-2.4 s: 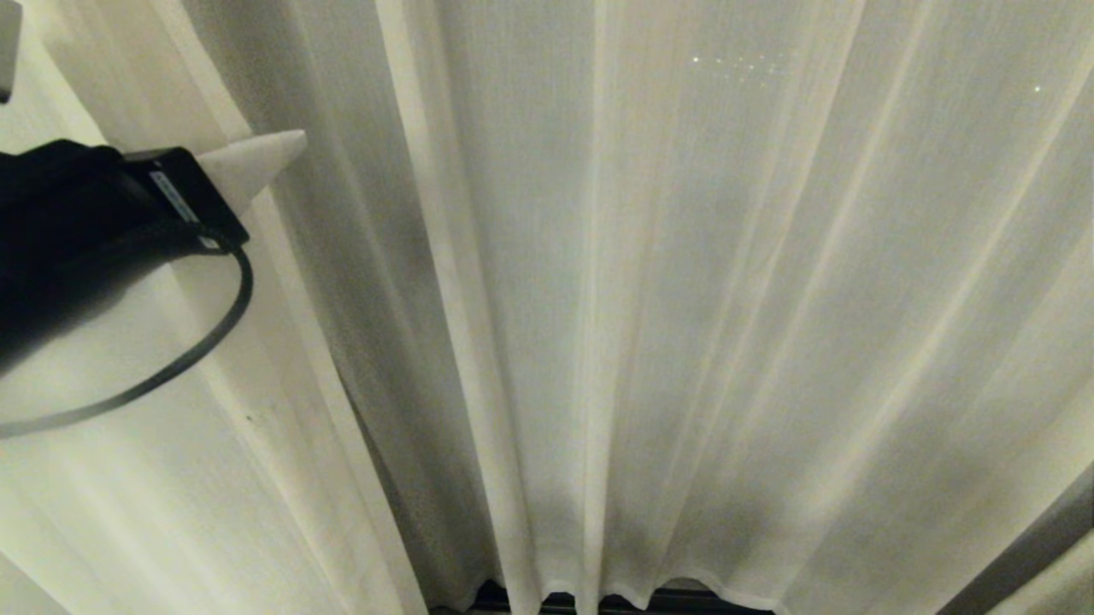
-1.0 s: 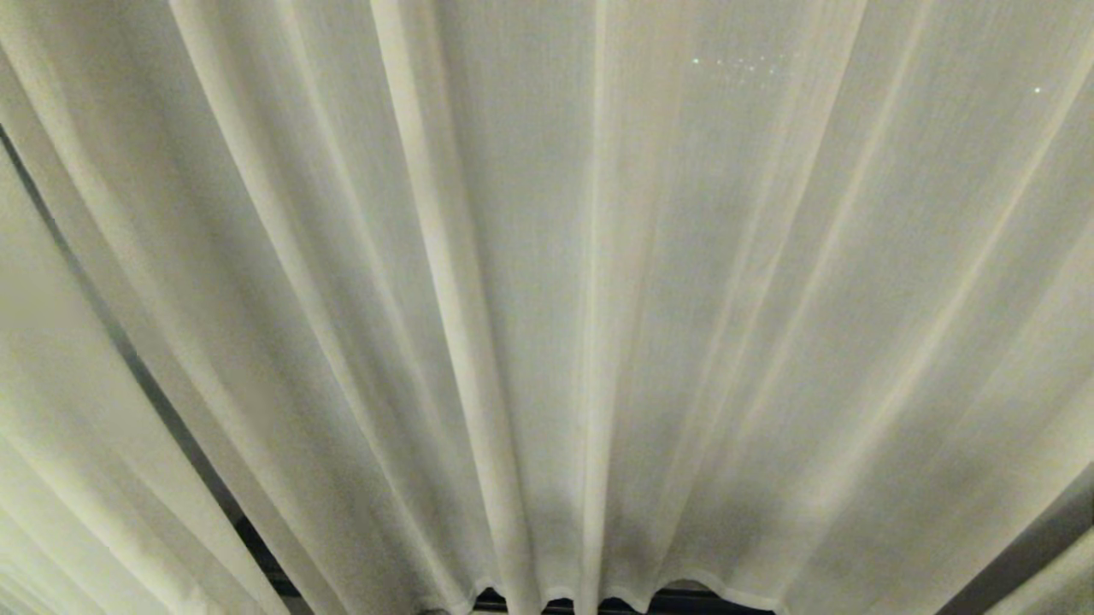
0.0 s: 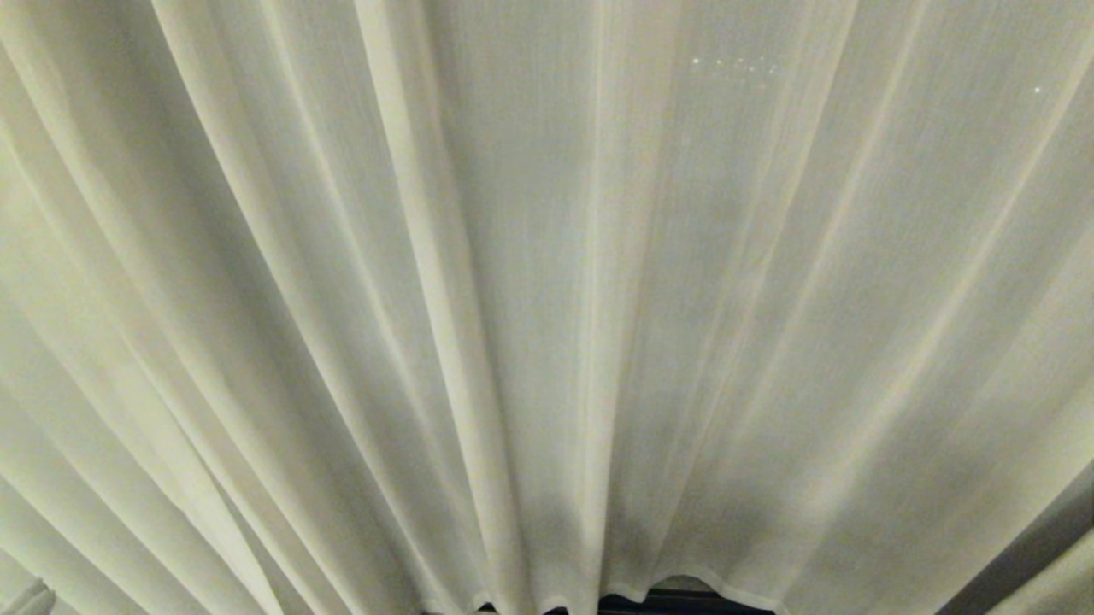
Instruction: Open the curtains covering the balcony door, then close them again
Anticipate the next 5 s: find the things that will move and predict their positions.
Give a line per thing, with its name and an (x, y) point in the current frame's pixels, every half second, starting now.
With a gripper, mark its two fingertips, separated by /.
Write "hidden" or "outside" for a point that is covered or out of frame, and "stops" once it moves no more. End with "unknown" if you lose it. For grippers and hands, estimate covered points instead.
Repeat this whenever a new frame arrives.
white sheer curtain: (578, 282) (575, 282) (574, 282) (572, 283) (569, 284) (562, 286) (549, 290) (538, 292) (530, 292) stops
white sheer curtain: (99, 475) (97, 484) (97, 488) (96, 492) (95, 496) (89, 509) (75, 532) (60, 554) (50, 566) stops
thick beige curtain: (1051, 572) (1051, 572) (1051, 572) (1051, 572) (1051, 572) (1050, 571) (1041, 563) (1028, 549) (1018, 536) stops
robot's left gripper: (35, 613)/(39, 613) outside outside stops

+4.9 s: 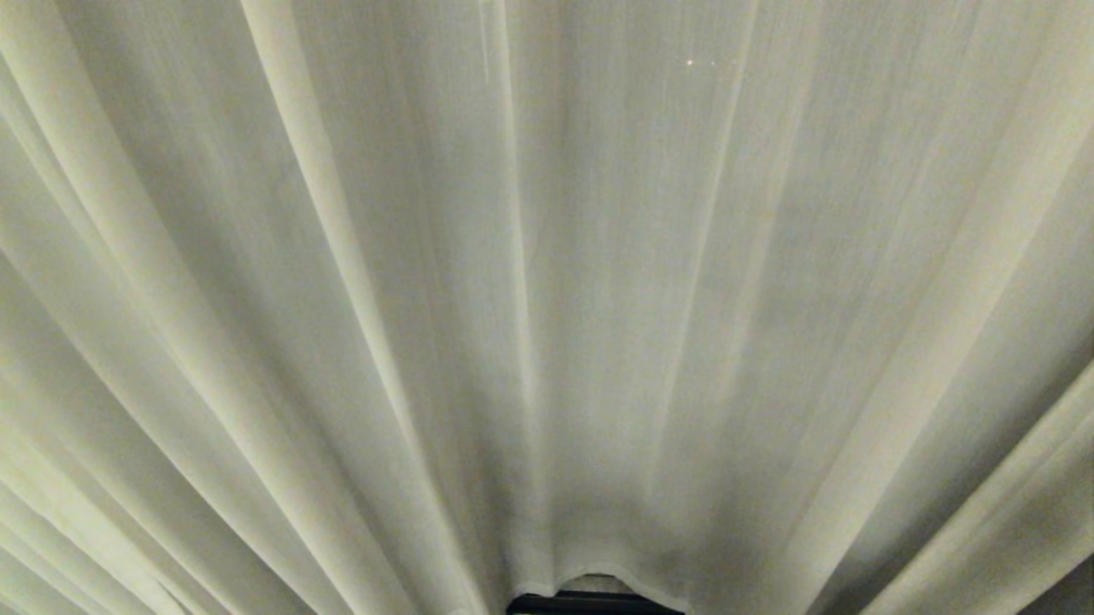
thick beige curtain: (1015, 533) (1015, 533) (1015, 533) (1015, 533) (1015, 533) (1015, 533) (1014, 529) (1008, 518) (1003, 497) (993, 460) (971, 411)
robot's right gripper: outside outside outside (1018, 166)/outside outside outside outside outside outside outside (1053, 47)/(1056, 50)

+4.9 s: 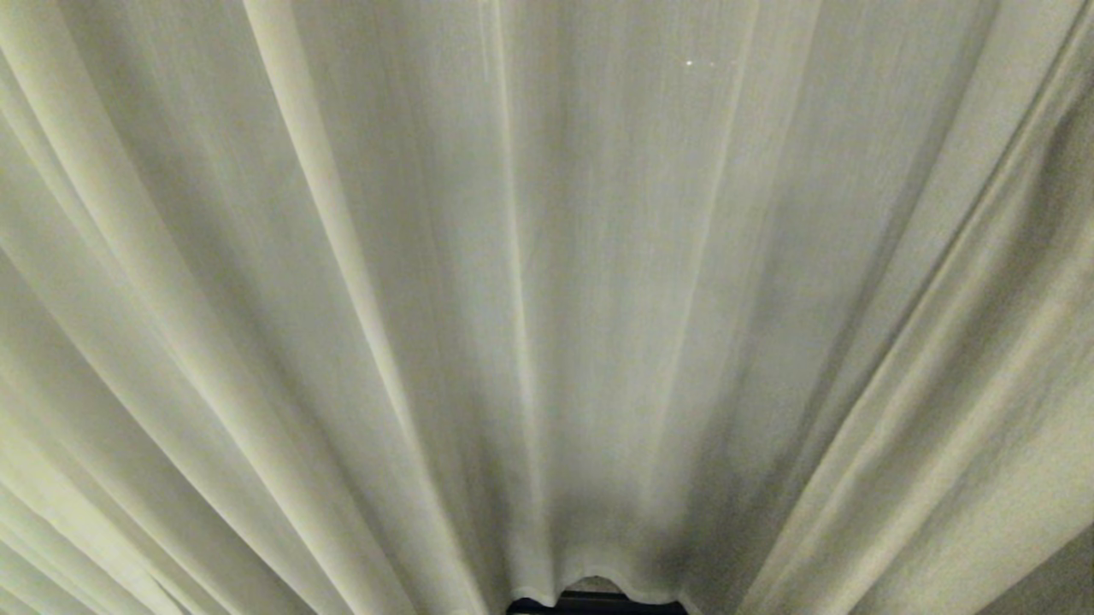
thick beige curtain: (976, 419) (946, 369) (921, 339) (903, 328) (889, 324) (873, 321) (852, 320) (841, 316) (833, 315) (826, 314) (838, 324)
robot's right gripper: (1073, 43)/(1076, 46) (950, 64)/(953, 66) (820, 99)/(824, 100) (785, 103)/(789, 105) (750, 100)/(753, 101) (680, 114)/(684, 115) (636, 137)/(640, 137) (613, 155)/(616, 155) (590, 166)/(593, 166) (555, 188)/(558, 188) (523, 211)/(526, 210)

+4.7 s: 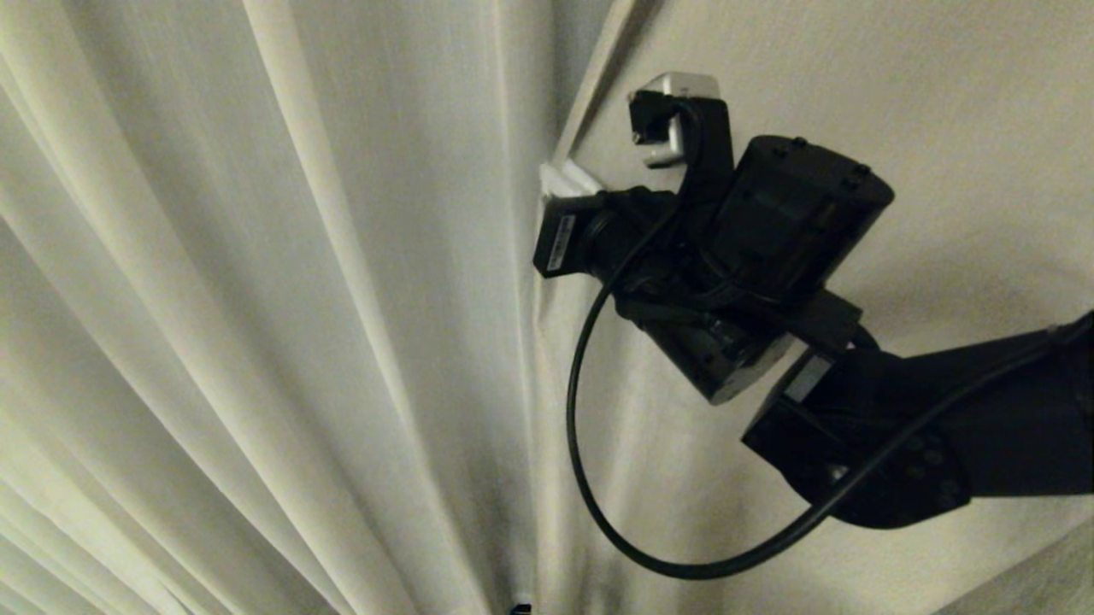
white sheer curtain: (504, 292) (509, 292) (519, 292) (528, 292) (533, 292) (528, 292) stops
thick beige curtain: (822, 314) (853, 332) (974, 459) (1042, 549) (1054, 568) (1014, 513) (998, 492) (993, 488) (1003, 511) stops
robot's right gripper: (541, 197)/(544, 197) (515, 225)/(518, 225) (516, 225)/(519, 225) (593, 217)/(596, 217) (781, 208)/(784, 208) (946, 307)/(949, 307) (1046, 329)/(1048, 330) outside outside outside outside

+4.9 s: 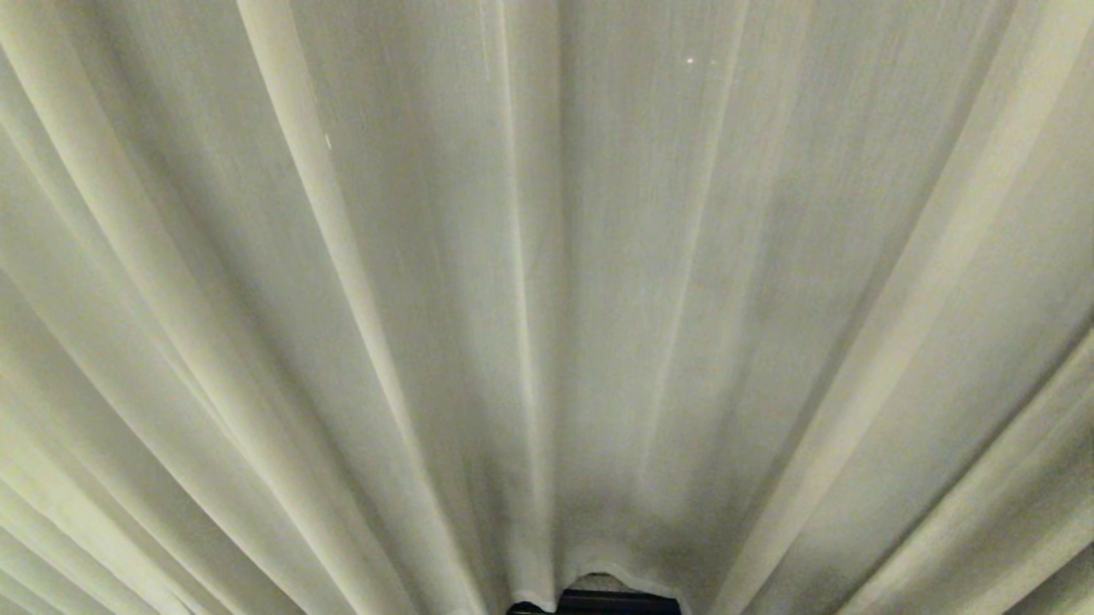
thick beige curtain: (1009, 518) (1004, 510) (1002, 506) (1001, 503) (1000, 501) (997, 491) (995, 489) (995, 489) (993, 477) (985, 456) (959, 395)

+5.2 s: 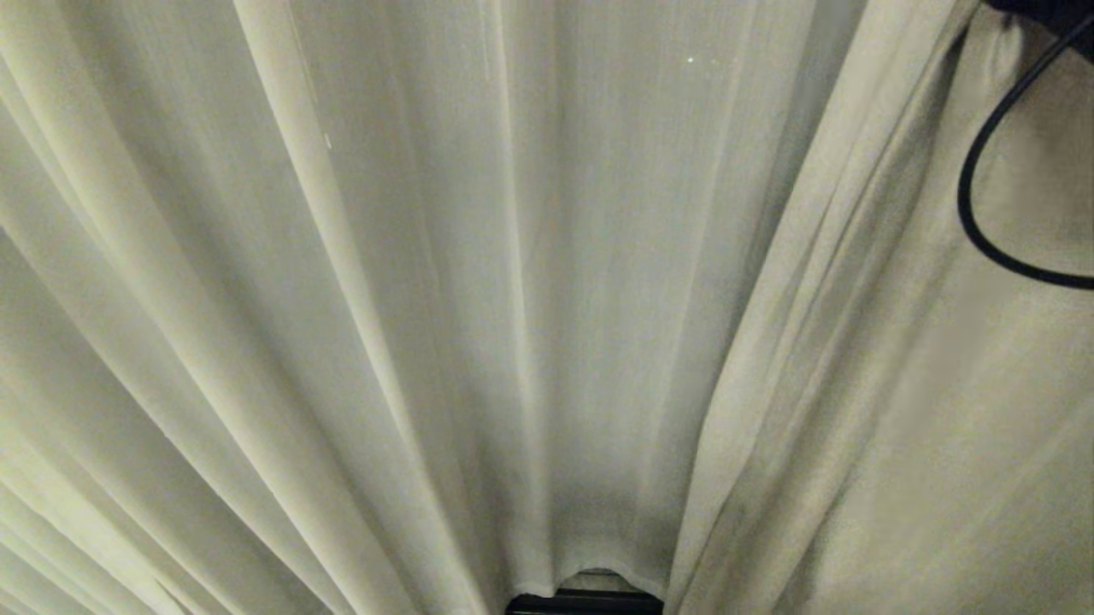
thick beige curtain: (949, 371) (906, 341) (884, 331) (868, 323) (863, 323) (898, 339) (925, 340) (937, 340) (920, 333) (806, 303) (689, 291)
robot's right gripper: outside outside outside (675, 13)/(681, 13) (682, 13)/(687, 13) outside outside outside (899, 17)/(1020, 14) (1046, 121)/outside outside

